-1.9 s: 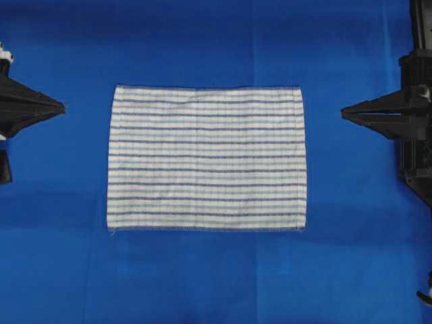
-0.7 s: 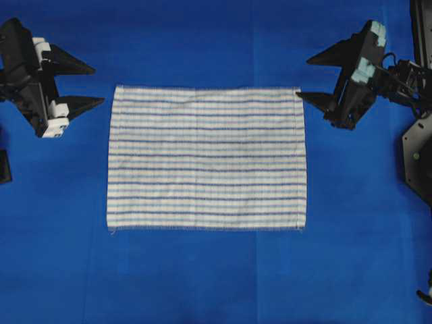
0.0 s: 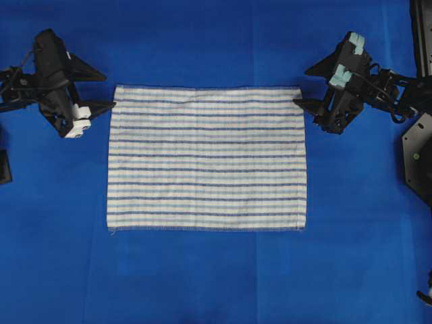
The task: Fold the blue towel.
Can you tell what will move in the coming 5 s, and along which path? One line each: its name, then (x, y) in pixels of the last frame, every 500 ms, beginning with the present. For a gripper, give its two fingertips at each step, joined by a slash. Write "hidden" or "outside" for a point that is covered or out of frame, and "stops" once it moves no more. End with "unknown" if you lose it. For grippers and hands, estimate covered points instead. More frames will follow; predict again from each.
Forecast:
blue-striped white towel: (207, 159) (207, 158) (206, 155) (206, 156) (205, 157) (205, 169) (205, 185) (205, 190) stops
robot's left gripper: (103, 78)/(114, 106) (115, 81)/(124, 102) (119, 93)/(121, 97) (119, 92)/(120, 96) (111, 97)/(112, 102) (110, 124)/(110, 129) (109, 171)/(108, 176) (121, 200)/(120, 205) (120, 184)/(113, 221) (114, 156)/(112, 194) (115, 139)/(118, 174)
robot's right gripper: (295, 101)/(310, 75) (295, 98)/(306, 79) (298, 93)/(299, 92) (297, 86)/(297, 85) (300, 91)/(300, 90) (302, 116)/(302, 114) (300, 176)/(300, 175) (294, 211)/(294, 209) (294, 233)/(292, 194) (301, 197)/(303, 160) (296, 171)/(303, 138)

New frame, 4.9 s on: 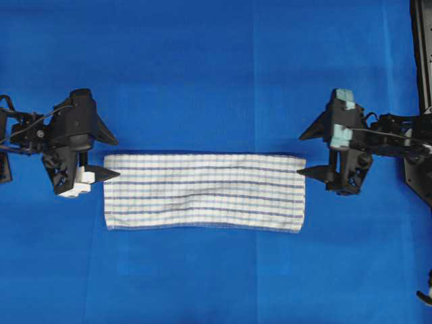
blue-striped white towel: (205, 191) (204, 188) (206, 183) (213, 173) (226, 141) (237, 130) (237, 135) (228, 142) (216, 145) (208, 144) (203, 145)
robot's left gripper: (115, 141)/(116, 176) (114, 150)/(115, 162) (112, 154)/(112, 157) (114, 168)/(114, 171) (160, 188)/(160, 191) (236, 215)/(236, 219) (263, 225)/(263, 229) (231, 223)/(231, 227) (216, 220)/(216, 227) (202, 202)/(205, 239) (173, 178)/(175, 217)
robot's right gripper: (297, 173)/(304, 139) (293, 159)/(295, 152) (294, 156)/(294, 155) (310, 150)/(310, 149) (308, 88)/(308, 87) (275, 45)/(275, 44) (256, 40)/(256, 39) (232, 49)/(233, 48) (204, 46)/(204, 45) (188, 64)/(196, 39) (197, 61)/(209, 19)

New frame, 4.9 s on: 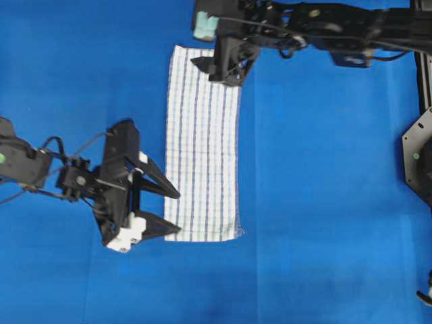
blue-striped white towel: (203, 145) (203, 145) (203, 145) (203, 145) (202, 143) (199, 141) (199, 143) (199, 158) (199, 173) (198, 183) (198, 187)
robot's left gripper: (178, 194)/(179, 233) (171, 103)/(179, 141) (162, 33)/(177, 68) (169, 35)/(184, 66) (174, 48)/(179, 58) (175, 55)/(177, 59) (175, 58)/(177, 62) (174, 64)/(175, 69) (173, 127)/(173, 132) (168, 193)/(167, 199) (168, 214)/(167, 220)
robot's right gripper: (189, 64)/(201, 22) (234, 62)/(249, 20) (238, 62)/(254, 25) (231, 70)/(246, 37) (227, 71)/(236, 50) (228, 67)/(229, 64) (229, 60)/(230, 57) (230, 63)/(231, 61) (235, 122)/(236, 118) (234, 185)/(234, 181) (233, 208)/(233, 205)

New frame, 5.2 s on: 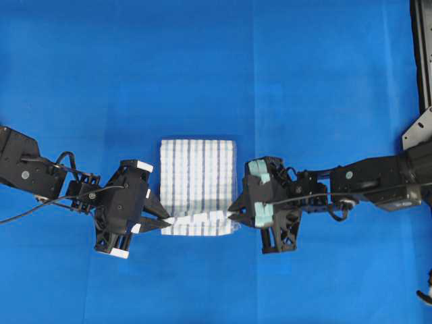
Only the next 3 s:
robot's left gripper: (168, 220)/(167, 225) (165, 204)/(155, 239) (141, 183)/(131, 220) (90, 140)/(81, 180) (53, 128)/(45, 167) stops
robot's right gripper: (233, 219)/(233, 215) (232, 241)/(232, 197) (265, 216)/(260, 168) (325, 180)/(319, 131) (345, 170)/(343, 124) (342, 167)/(341, 122) (342, 167)/(341, 122)

